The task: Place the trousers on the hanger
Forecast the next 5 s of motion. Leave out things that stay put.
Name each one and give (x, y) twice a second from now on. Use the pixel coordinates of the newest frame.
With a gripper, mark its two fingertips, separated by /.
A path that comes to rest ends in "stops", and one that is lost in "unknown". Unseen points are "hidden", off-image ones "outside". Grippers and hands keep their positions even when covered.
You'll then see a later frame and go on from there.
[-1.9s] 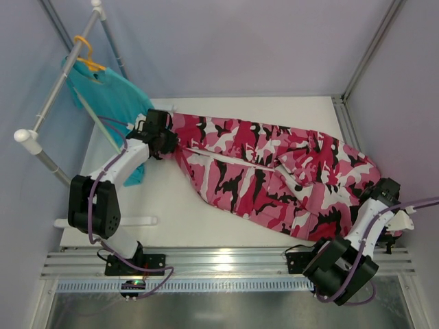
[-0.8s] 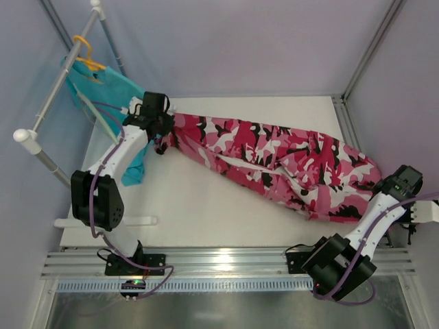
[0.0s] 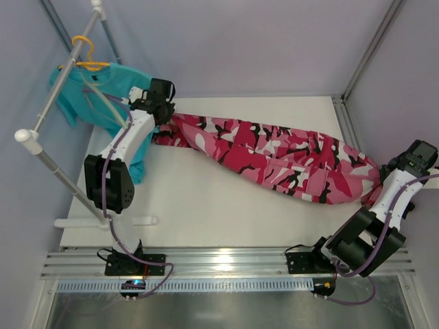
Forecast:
pink camouflage trousers: (279, 157) (273, 153) (270, 150) (269, 149) (270, 149) (272, 150) (270, 148) (269, 146) (273, 146) stops
teal T-shirt: (110, 106) (108, 104) (108, 102) (108, 100) (112, 101) (116, 107) (111, 104) (107, 102) (111, 104) (116, 109) (120, 114)
pale green hanger: (102, 100) (102, 96) (105, 94) (107, 94) (106, 96) (105, 95) (100, 91) (99, 96) (101, 95) (106, 95) (109, 93)
robot's left gripper: (169, 114)/(169, 114) (161, 111)/(161, 111) (166, 103)/(166, 103) (170, 105)/(170, 105) (199, 111)/(199, 111) (212, 107)/(212, 107) (169, 101)/(169, 101) (164, 101)/(164, 101) (167, 101)/(168, 97) (187, 120)/(198, 108) (206, 152)/(226, 143)
robot's right gripper: (383, 180)/(383, 180) (382, 163)/(382, 163) (378, 149)/(378, 149) (378, 146)/(378, 146) (376, 145)/(376, 145) (374, 144)/(374, 144) (372, 143)/(372, 143) (369, 138)/(369, 138) (362, 126)/(363, 131) (324, 123)/(335, 139) (293, 175)/(302, 184)

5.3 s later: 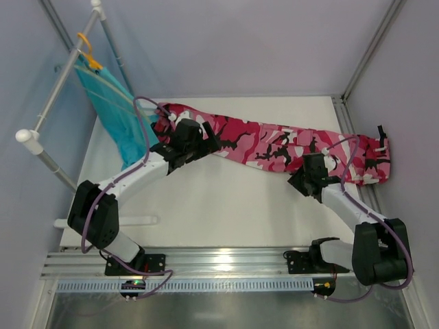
pink camouflage trousers: (274, 146) (274, 146) (274, 146) (274, 146) (274, 146) (274, 146) (278, 154) (284, 166) (286, 169) stops
pale green hanger: (109, 92) (108, 93) (107, 94) (106, 95) (104, 97) (105, 98) (105, 98) (105, 98) (105, 97) (105, 95) (99, 97)
robot's left gripper: (200, 154)/(220, 145) (197, 158)/(218, 149) (193, 160)/(214, 152) (186, 161)/(207, 153) (174, 155)/(193, 143) (179, 159)/(198, 148) (179, 159)/(197, 148) (172, 165)/(191, 154) (170, 146)/(189, 137) (164, 151)/(183, 144) (152, 161)/(168, 151)
robot's right gripper: (290, 181)/(297, 186) (297, 179)/(302, 185) (308, 184)/(308, 184) (347, 194)/(347, 195) (314, 175)/(322, 189) (312, 177)/(318, 190) (325, 189)/(325, 189) (349, 201)/(350, 206) (305, 146)/(314, 153) (257, 140)/(267, 141) (209, 156)/(220, 153)

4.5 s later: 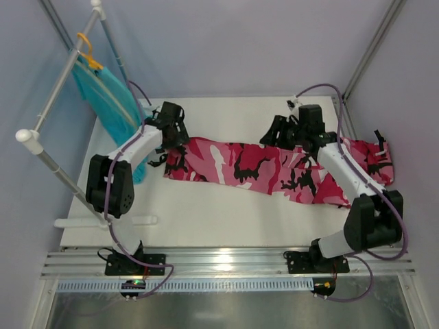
pink camouflage trousers: (287, 169) (287, 169) (287, 169) (287, 169) (287, 176) stops
teal T-shirt: (115, 112) (115, 115) (115, 118) (115, 121) (116, 122) (118, 117) (118, 113) (115, 111) (118, 112) stops
orange hanger: (89, 56) (86, 55) (83, 54) (80, 53) (80, 54) (86, 56) stops
pale green hanger: (105, 95) (100, 97) (95, 100) (89, 102) (90, 102) (102, 97) (109, 93) (109, 91) (107, 93) stops
robot's left gripper: (165, 150)/(184, 144) (152, 161)/(169, 151) (151, 167)/(165, 156) (147, 165)/(161, 153) (149, 163)/(163, 150) (172, 168)/(188, 162) (173, 168)/(190, 164) (180, 165)/(196, 159) (196, 170)/(212, 164) (204, 169)/(220, 164) (203, 166)/(219, 161)
robot's right gripper: (260, 142)/(271, 144) (213, 152)/(224, 149) (195, 178)/(207, 171) (201, 178)/(209, 174) (225, 194)/(225, 194) (221, 198)/(229, 195) (266, 183)/(276, 186) (337, 147)/(350, 162) (342, 135)/(352, 148) (345, 141)/(355, 153) (347, 147)/(347, 147)

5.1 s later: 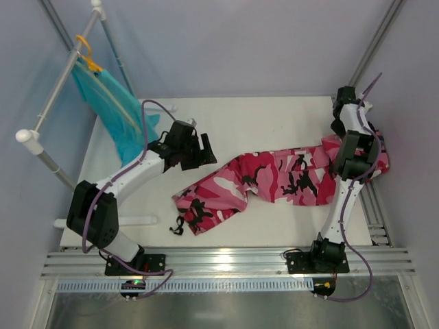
pink camouflage trousers: (285, 178) (268, 168) stops
robot's left gripper: (200, 166)/(216, 161) (194, 164)/(212, 160) (193, 167)/(211, 164) (182, 176)/(201, 176) (174, 193)/(189, 194) (165, 174)/(177, 175) (169, 166)/(183, 165) (166, 163)/(182, 161) (166, 163)/(183, 161) (175, 183)/(191, 183) (192, 206)/(210, 208)
robot's right gripper: (340, 138)/(340, 138) (308, 97)/(308, 97) (293, 97)/(308, 104) (254, 167)/(268, 174) (261, 186)/(272, 191) (252, 181)/(264, 182) (195, 211)/(204, 202) (202, 206)/(202, 206) (199, 199)/(199, 199) (212, 197)/(212, 197) (211, 195)/(211, 195)

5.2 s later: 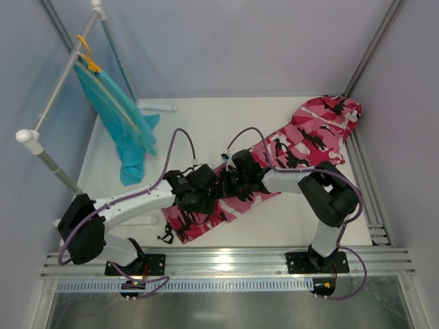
robot's left gripper: (192, 209)/(210, 212) (198, 208)/(198, 208) (184, 194)/(184, 194) (195, 194)/(195, 194) (198, 194)/(198, 194) (172, 173)/(185, 170) (178, 195)/(198, 195) (184, 209)/(192, 209) (196, 198)/(196, 198) (188, 197)/(188, 196) (197, 190)/(197, 190)
robot's right gripper: (212, 198)/(212, 198) (213, 199)/(213, 199) (215, 200)/(216, 200) (222, 199)/(222, 199) (224, 196)/(224, 196) (214, 192)/(214, 192) (211, 186)/(211, 186) (211, 187)/(211, 187) (228, 193)/(228, 193) (225, 186)/(225, 186) (220, 187)/(227, 181)

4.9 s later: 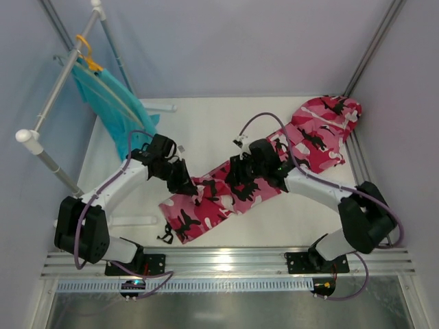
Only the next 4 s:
robot's left gripper: (197, 194)/(197, 194) (197, 185)/(197, 185) (194, 179)/(194, 179) (194, 179)/(194, 179) (173, 174)/(179, 170) (160, 175)/(170, 170) (163, 186)/(173, 183) (166, 196)/(176, 192) (168, 195)/(178, 191)
robot's right gripper: (225, 181)/(232, 178) (201, 202)/(210, 188) (189, 200)/(202, 189) (196, 189)/(196, 189) (193, 201)/(193, 201) (181, 240)/(189, 228) (215, 181)/(229, 181) (218, 163)/(229, 168) (218, 171)/(226, 176)

